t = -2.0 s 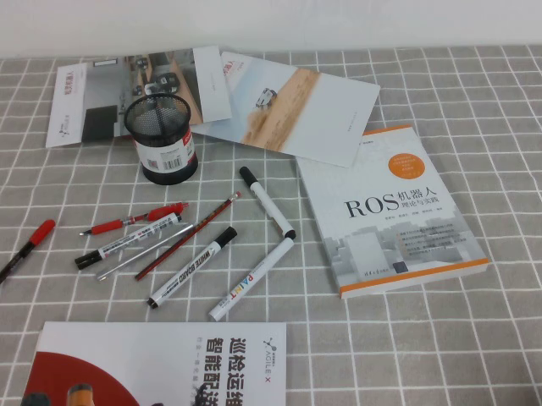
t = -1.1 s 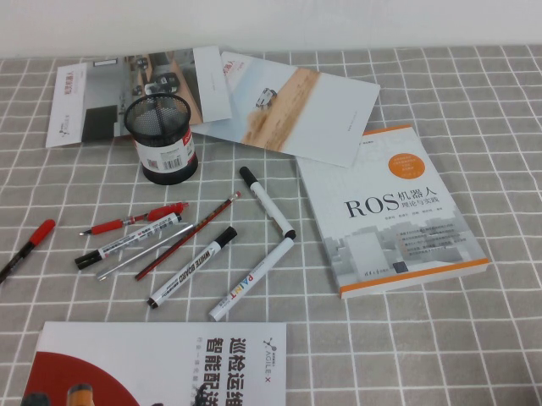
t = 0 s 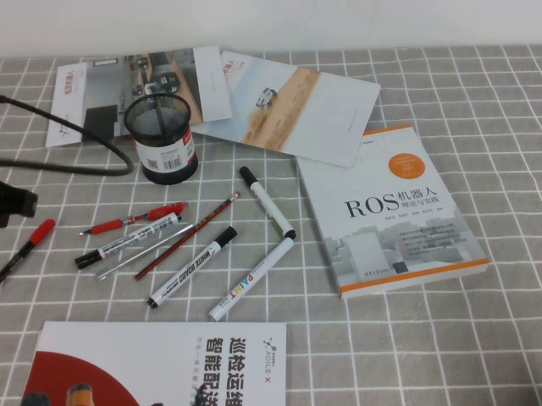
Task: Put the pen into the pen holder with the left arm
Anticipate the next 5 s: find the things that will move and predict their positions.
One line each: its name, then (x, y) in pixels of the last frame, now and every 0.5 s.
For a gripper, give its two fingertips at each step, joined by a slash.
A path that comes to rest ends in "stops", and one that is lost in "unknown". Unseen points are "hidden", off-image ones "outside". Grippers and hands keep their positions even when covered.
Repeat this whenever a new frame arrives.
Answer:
black pen with red cap: (25, 252) (25, 252) (25, 252) (25, 252) (25, 252) (25, 252) (27, 251) (8, 120) (36, 92) (77, 98) (111, 91)
robot's left gripper: (0, 215)/(0, 215) (13, 237)/(13, 237) outside outside/(7, 246) (3, 249)/(22, 258) (7, 262)/(22, 270) (14, 265)/(18, 267) (3, 120)/(8, 121) (46, 89)/(52, 91) (88, 131)/(94, 133) (130, 99)/(135, 99)

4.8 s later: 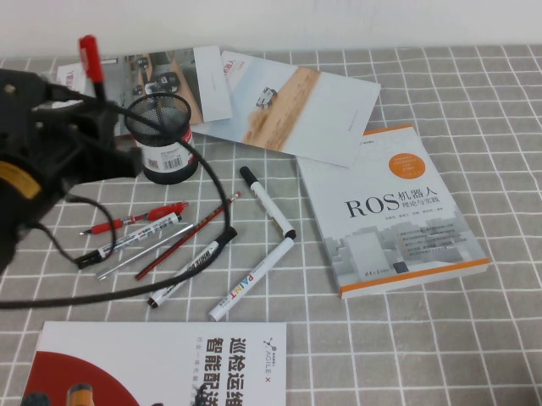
black pen with red cap: (102, 101) (126, 75) (147, 60) (154, 90) (160, 103) (174, 124) stops
robot's left gripper: (105, 109)/(111, 110) (152, 69)/(157, 70) (147, 56)/(152, 56) (154, 86)/(158, 87) (154, 92)/(160, 93) (139, 89)/(164, 91) (80, 55)/(81, 55) outside outside outside outside

